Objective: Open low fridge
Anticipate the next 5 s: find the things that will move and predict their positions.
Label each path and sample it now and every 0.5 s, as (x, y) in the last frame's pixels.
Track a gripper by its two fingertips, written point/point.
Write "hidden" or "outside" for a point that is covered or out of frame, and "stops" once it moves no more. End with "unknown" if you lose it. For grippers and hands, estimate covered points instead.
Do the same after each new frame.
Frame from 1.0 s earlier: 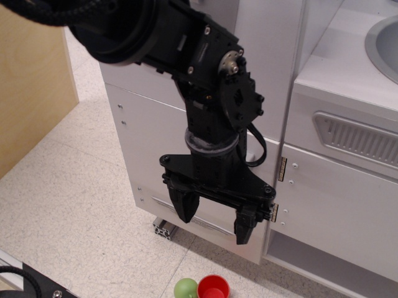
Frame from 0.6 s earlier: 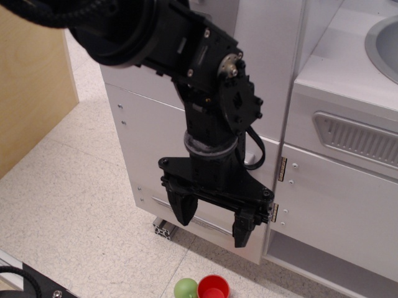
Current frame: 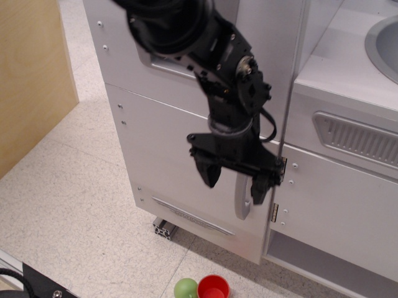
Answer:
white fridge door with gray handle: (193, 175) (193, 175) (193, 175) (189, 179) (186, 183) (183, 187) (182, 188) (179, 191) (162, 204) (127, 213) (90, 217)
black robot gripper: (211, 187)/(257, 204) (210, 172)/(254, 187) (223, 178)/(256, 191) (214, 173)/(251, 187) (206, 169)/(246, 184) (197, 164)/(242, 180) (219, 151)/(265, 165) (230, 172)/(274, 189) (194, 200)/(234, 222) (142, 210)/(180, 233) (94, 206)/(130, 231)

